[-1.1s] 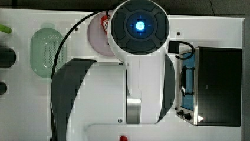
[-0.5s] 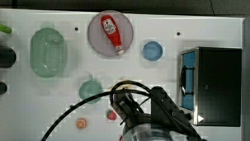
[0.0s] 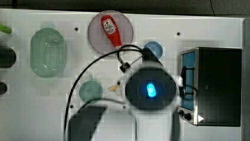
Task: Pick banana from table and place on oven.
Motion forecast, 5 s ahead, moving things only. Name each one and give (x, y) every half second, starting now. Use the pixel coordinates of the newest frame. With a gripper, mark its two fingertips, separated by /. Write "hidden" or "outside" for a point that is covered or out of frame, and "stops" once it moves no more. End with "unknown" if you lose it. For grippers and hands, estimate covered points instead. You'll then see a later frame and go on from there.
peeled toy banana: (121, 87) (121, 87) (121, 87) (121, 87) (121, 87) (120, 86) (120, 82) (127, 80) (167, 79) (207, 89) (211, 92)
gripper: (145, 95)/(129, 74) (137, 95)/(125, 80) (135, 90)/(124, 76) (132, 92)/(122, 79) (130, 90)/(124, 83) (127, 87)/(124, 82) (128, 82)/(124, 77) (139, 80)/(133, 73) (191, 83)/(185, 74) (228, 93)/(221, 87) (229, 94)/(221, 87)

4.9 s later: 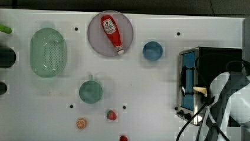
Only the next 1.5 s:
peeled toy banana: (211, 92) hidden (218, 83) (218, 83)
gripper: (228, 95)/(221, 89) (239, 87)/(221, 74) outside/(228, 80) (237, 104)/(212, 83)

